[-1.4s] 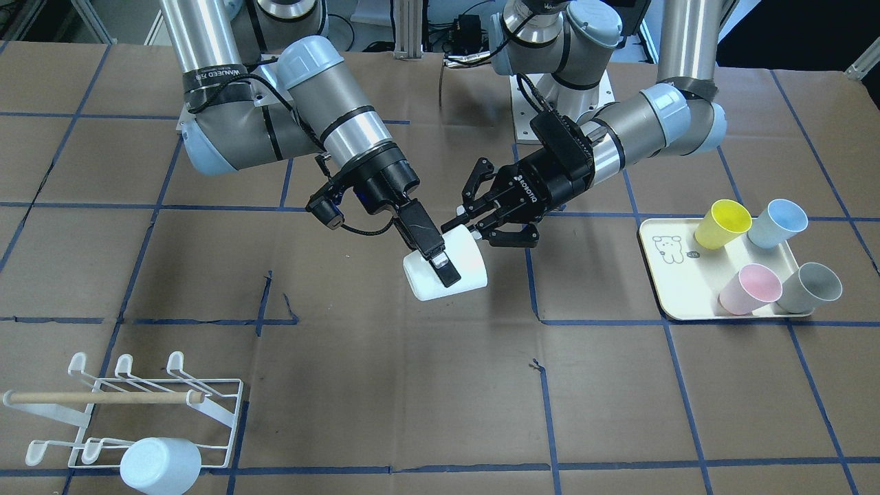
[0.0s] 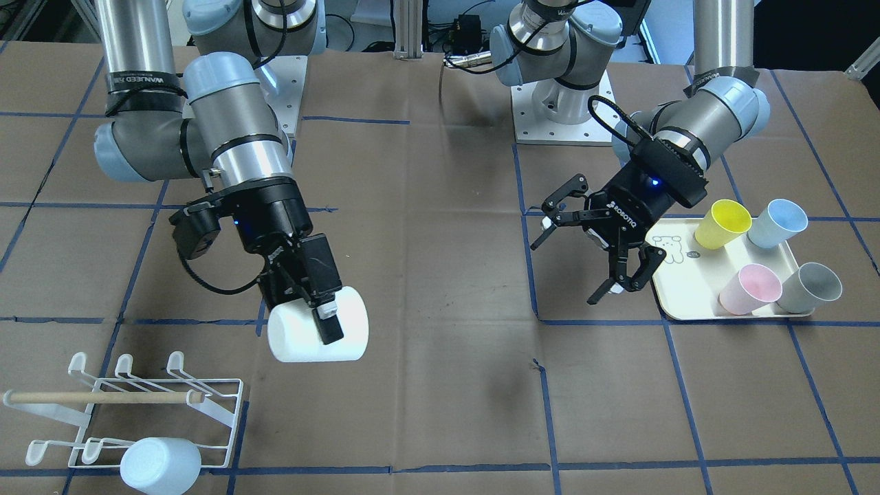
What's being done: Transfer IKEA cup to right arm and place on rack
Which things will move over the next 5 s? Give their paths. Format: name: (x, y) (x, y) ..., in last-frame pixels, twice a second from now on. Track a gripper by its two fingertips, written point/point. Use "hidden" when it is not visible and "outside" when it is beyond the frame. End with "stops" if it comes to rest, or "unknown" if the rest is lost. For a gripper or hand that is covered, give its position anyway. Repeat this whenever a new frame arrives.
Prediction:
white cup: (318, 327) (191, 370) hidden hidden hidden hidden (2, 462) (10, 455) (24, 452) (41, 452) (54, 453)
robot's left gripper: (585, 300)/(533, 249) (638, 337)/(573, 300) (657, 318)/(584, 298) (649, 228)/(583, 220) (645, 198)/(583, 197) (646, 198)/(584, 197) (649, 203)/(586, 203) (641, 203)/(577, 203) stops
robot's right gripper: (338, 337)/(315, 347) (226, 379)/(181, 390) (101, 420)/(39, 425) (12, 467)/outside outside (9, 491)/outside (29, 483)/outside (45, 476)/outside (49, 472)/outside (35, 464)/outside (83, 444)/outside

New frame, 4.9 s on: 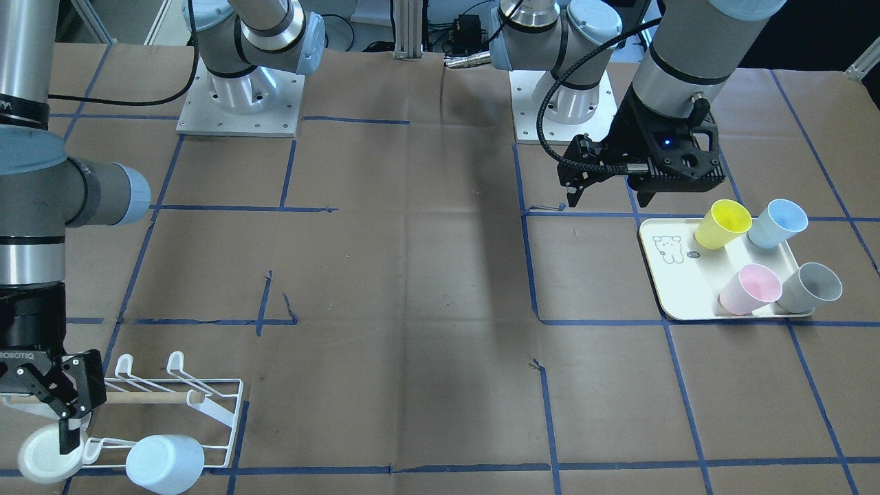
robot's right gripper: (59, 453)/outside (138, 395)/(53, 398) (197, 324)/(119, 328) (226, 240)/(157, 243) (242, 200)/(176, 201) (232, 169)/(162, 169) (258, 162)/(188, 160) (269, 161)/(201, 160) (266, 164)/(197, 163) stops

